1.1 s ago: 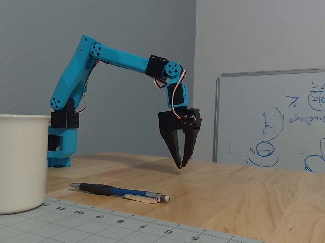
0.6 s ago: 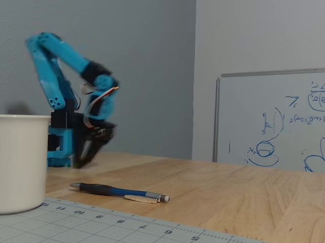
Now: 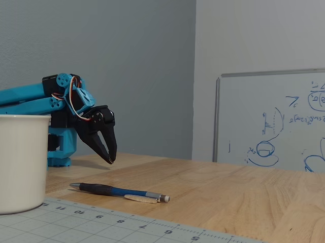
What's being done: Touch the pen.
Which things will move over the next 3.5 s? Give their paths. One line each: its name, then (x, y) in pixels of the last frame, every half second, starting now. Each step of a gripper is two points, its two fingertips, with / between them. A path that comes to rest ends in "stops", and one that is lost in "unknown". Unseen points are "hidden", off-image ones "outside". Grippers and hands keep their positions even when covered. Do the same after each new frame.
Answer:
gripper: (113, 163)/(113, 163) (113, 163)/(113, 163) (119, 154)/(119, 153) (162, 132)/(162, 132) (151, 172)/(151, 172) (145, 194)/(145, 194) (148, 193)/(148, 193) (148, 194)/(148, 194)

